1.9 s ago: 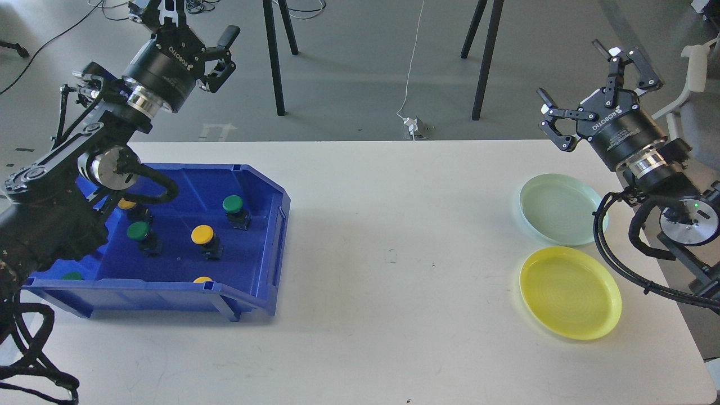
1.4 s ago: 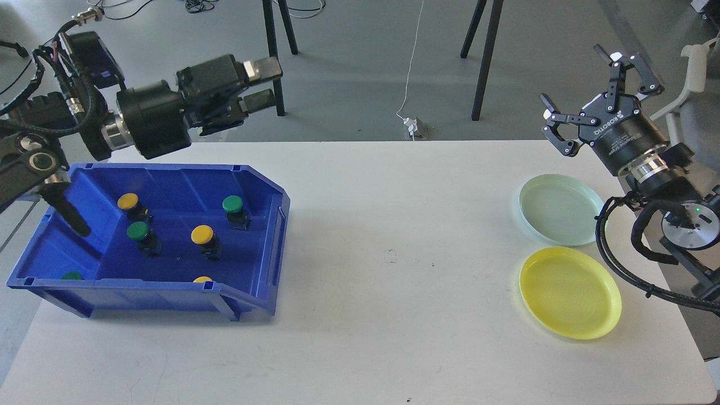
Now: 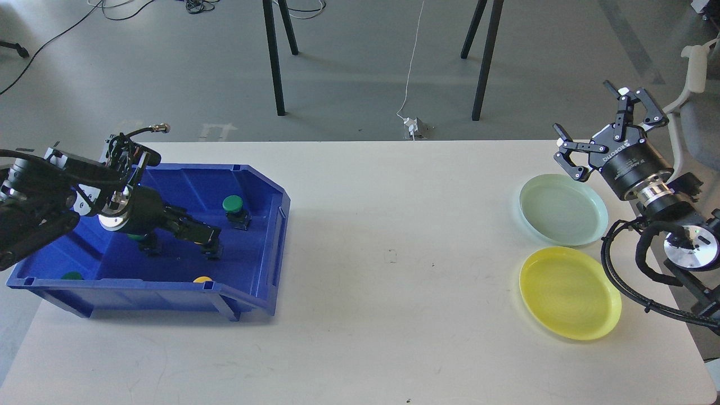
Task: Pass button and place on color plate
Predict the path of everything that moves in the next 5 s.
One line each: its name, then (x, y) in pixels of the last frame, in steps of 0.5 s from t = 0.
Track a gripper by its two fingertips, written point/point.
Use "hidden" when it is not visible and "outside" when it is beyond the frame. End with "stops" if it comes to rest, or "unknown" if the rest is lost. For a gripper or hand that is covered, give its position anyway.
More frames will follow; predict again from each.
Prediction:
yellow push button: (207, 242) (208, 241) (209, 240) (254, 205) (337, 143) (379, 128) (386, 126) (384, 127) (410, 128) (515, 195) (632, 276)
robot's left gripper: (212, 232)/(179, 216) (213, 243)/(183, 230) (208, 239)/(201, 236) (185, 210)/(183, 209) (301, 125)/(300, 125) (374, 122)/(374, 124) (373, 120)/(373, 122) (372, 118)/(371, 120) (361, 86)/(353, 121) (355, 80)/(349, 117) (257, 86)/(239, 107)
robot's right gripper: (605, 82)/(558, 121) (605, 87)/(558, 126) (605, 98)/(559, 136) (609, 105)/(564, 142) (596, 102)/(551, 141) (450, 117)/(422, 164) (397, 101)/(379, 132) (385, 112)/(385, 112) (398, 111)/(398, 111) (597, 213)/(597, 213) (650, 259)/(640, 278)

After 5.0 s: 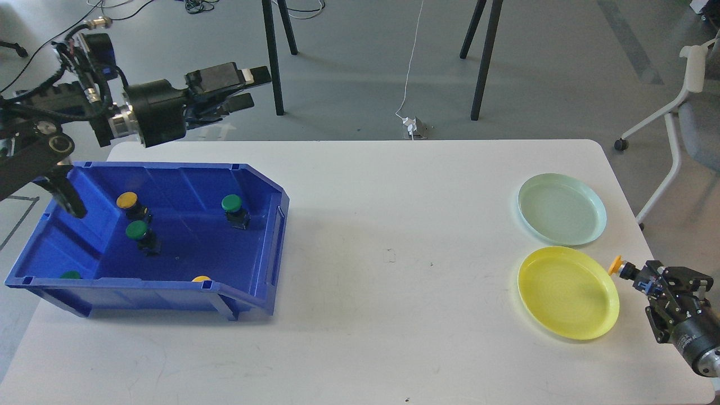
yellow push button: (634, 276) (583, 280) (563, 286) (554, 289) stops
green push button: (144, 239) (144, 239) (144, 239) (145, 238) (147, 236) (154, 223) (184, 197) (351, 142) (373, 139) (371, 138) (367, 144)
robot's left gripper: (266, 82)/(250, 107) (164, 201)/(125, 184) (148, 234)/(109, 218) (150, 239)/(111, 227) (156, 233)/(131, 227) (138, 234)/(136, 233) (161, 183)/(159, 183) (355, 136)/(354, 138) (356, 133)/(355, 135) stops
robot's right gripper: (652, 258)/(643, 276) (636, 228)/(613, 265) (684, 65)/(629, 108) (671, 82)/(617, 124) (667, 97)/(615, 138) (665, 103)/(615, 143) (660, 115)/(610, 154) (591, 127)/(544, 165) (445, 118)/(411, 161) (387, 107)/(360, 150) (356, 130)/(356, 131)

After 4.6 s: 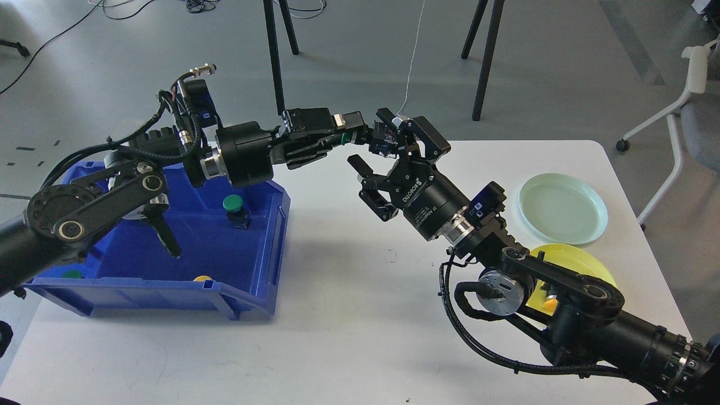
green push button: (370, 138) (366, 146) (367, 147) (370, 149) (371, 150) (368, 150) (394, 147) (603, 204) (655, 229) (605, 220) (555, 212)
robot's left gripper: (357, 131)/(356, 133) (357, 130)/(356, 133) (358, 131)/(357, 132) (359, 131)/(358, 133) (360, 131)/(359, 133) (359, 131)/(359, 133) (353, 109)/(346, 140) (353, 107)/(346, 139) (352, 107)/(346, 139) (351, 104)/(345, 138) (323, 76)/(327, 119)
robot's right gripper: (365, 119)/(353, 138) (360, 129)/(360, 129) (374, 115)/(359, 141) (402, 131)/(372, 175) (391, 136)/(367, 172) (371, 150)/(370, 151) (392, 148)/(392, 148) (607, 180)/(607, 180) (646, 223)/(646, 223) (622, 198)/(592, 228) (583, 137)/(544, 174)

